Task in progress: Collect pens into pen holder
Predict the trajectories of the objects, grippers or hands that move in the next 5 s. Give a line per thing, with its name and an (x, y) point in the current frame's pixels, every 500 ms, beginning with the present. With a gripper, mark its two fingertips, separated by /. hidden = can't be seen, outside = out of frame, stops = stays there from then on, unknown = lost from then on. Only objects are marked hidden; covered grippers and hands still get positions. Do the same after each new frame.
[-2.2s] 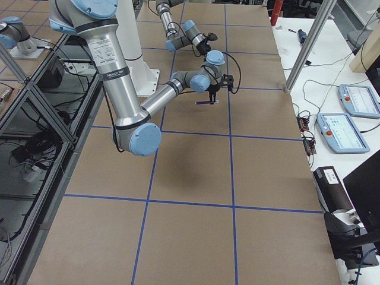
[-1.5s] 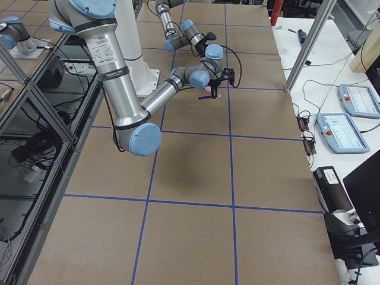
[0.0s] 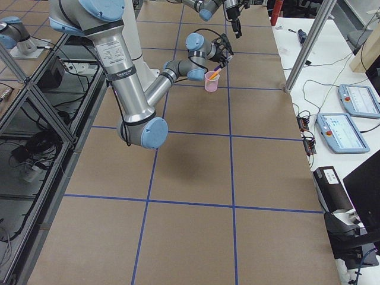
purple pen: (223, 64) (218, 66) (216, 68) (216, 70) (215, 73) (214, 78) hidden hidden hidden hidden (213, 81)
robot's left gripper: (240, 38)/(238, 39) (241, 36)/(239, 38) (241, 37)/(239, 39) (241, 37)/(239, 40) (241, 38)/(239, 41) (241, 38)/(239, 41) (245, 25)/(244, 28) (245, 7)/(244, 11) outside/(235, 1) outside/(225, 1) outside/(218, 1)
robot's right gripper: (226, 60)/(227, 63) (221, 61)/(222, 63) (219, 65)/(220, 67) (218, 67)/(219, 69) (218, 67)/(219, 69) (215, 62)/(220, 70) (215, 52)/(220, 64) (223, 61)/(224, 74) (229, 100)/(229, 114) (225, 127)/(224, 142) (229, 147)/(229, 164)

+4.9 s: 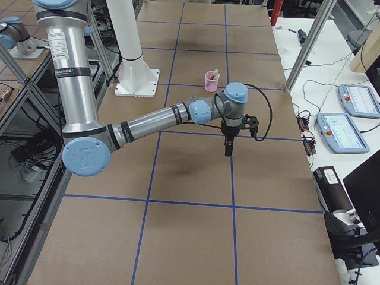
robot's left gripper: outside/(219, 2) outside outside stops
robot's right gripper: (228, 141)/(228, 157) (228, 161)/(229, 180) (222, 174)/(221, 195) (210, 183)/(208, 204) (209, 183)/(207, 204) (210, 181)/(208, 203) (210, 180)/(209, 201) stops

